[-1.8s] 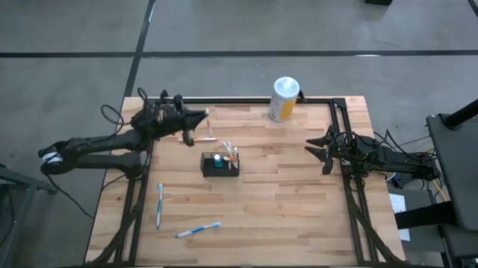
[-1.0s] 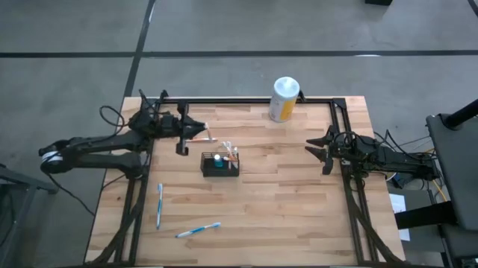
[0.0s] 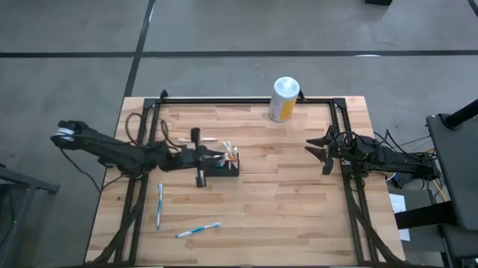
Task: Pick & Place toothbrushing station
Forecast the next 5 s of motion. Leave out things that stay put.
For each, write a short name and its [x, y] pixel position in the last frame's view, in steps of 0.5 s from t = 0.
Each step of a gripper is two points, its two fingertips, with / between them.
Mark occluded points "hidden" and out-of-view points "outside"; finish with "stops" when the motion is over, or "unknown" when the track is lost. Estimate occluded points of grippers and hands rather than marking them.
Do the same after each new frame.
orange and white toothbrush: [227, 159] [238, 159] [238, 153] [238, 152] [238, 153] stops
robot's left gripper: [224, 151]/[225, 152] [237, 153]/[237, 154] [240, 144]/[240, 145] [241, 143]/[241, 144] [241, 146]/[242, 147] [239, 146]/[241, 149] [235, 143]/[237, 148] [224, 134]/[226, 140] [196, 124]/[199, 128] [178, 127]/[184, 132] [171, 123]/[178, 126]

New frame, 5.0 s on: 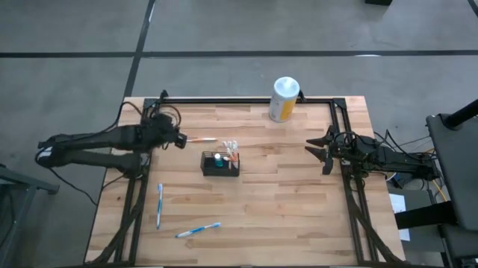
orange and white toothbrush: [197, 139] [197, 139] [197, 139] [197, 139] [191, 127] [188, 119] [189, 119] [189, 119] [189, 119] [191, 121] [188, 125]
robot's left gripper: [171, 123]/[178, 126] [176, 126]/[182, 128] [178, 132]/[183, 135] [178, 137]/[183, 140] [181, 139]/[182, 140] [183, 139]/[183, 139] [181, 116]/[183, 117] [186, 114]/[192, 116] [186, 117]/[192, 120] [189, 120]/[190, 121] [186, 127]/[186, 127]

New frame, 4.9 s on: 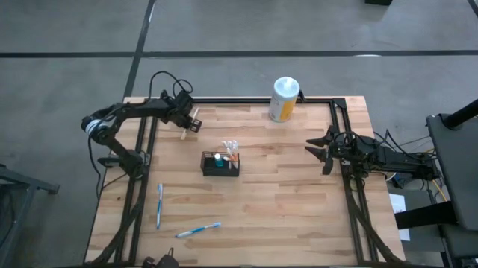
orange and white toothbrush: [190, 124] [183, 133] [181, 136] [181, 136] [181, 136] [182, 137] [183, 137] [182, 138] [177, 133] hidden hidden
robot's left gripper: [188, 124]/[188, 124] [181, 137]/[181, 137] [180, 141]/[180, 142] [182, 125]/[187, 127] [182, 120]/[187, 121] [185, 124]/[189, 125] [188, 125]/[189, 126] [189, 126]/[190, 126] [183, 119]/[184, 120] [190, 129]/[191, 130] [217, 159]/[217, 161]

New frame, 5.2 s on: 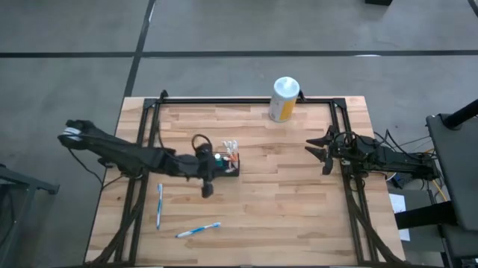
robot's left gripper: [227, 170]/[227, 171] [235, 184]/[236, 186] [236, 190]/[236, 191] [236, 190]/[236, 193] [233, 179]/[233, 182] [214, 170]/[215, 175] [203, 177]/[203, 185] [203, 179]/[203, 187] [209, 187]/[209, 195] [211, 193]/[210, 201] [208, 193]/[208, 200]

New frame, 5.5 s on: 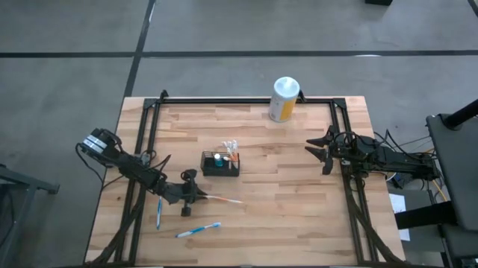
orange and white toothbrush: [220, 198] [216, 195] [207, 182] [197, 182] [200, 179] [205, 176] [220, 176] [238, 168] [249, 167] [239, 158] [236, 156]
robot's left gripper: [207, 196]/[207, 197] [205, 194]/[205, 195] [192, 180]/[192, 182] [181, 178]/[181, 180] [182, 172]/[182, 174] [190, 168]/[190, 169] [203, 169]/[203, 170] [219, 160]/[219, 162] [228, 159]/[228, 161] [216, 153]/[217, 155] [215, 151]/[215, 153]

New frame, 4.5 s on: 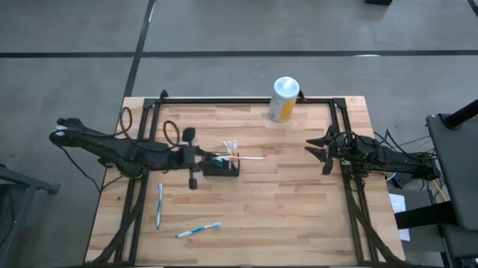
orange and white toothbrush: [239, 158] [236, 156] [235, 154] [233, 152] [232, 151] stops
robot's right gripper: [305, 147]/[306, 142] [305, 147]/[306, 142] [308, 142]/[309, 136] [316, 130]/[315, 126] [286, 132]/[286, 128] [266, 148]/[266, 142] [262, 149]/[262, 142] [255, 153]/[254, 146] stops

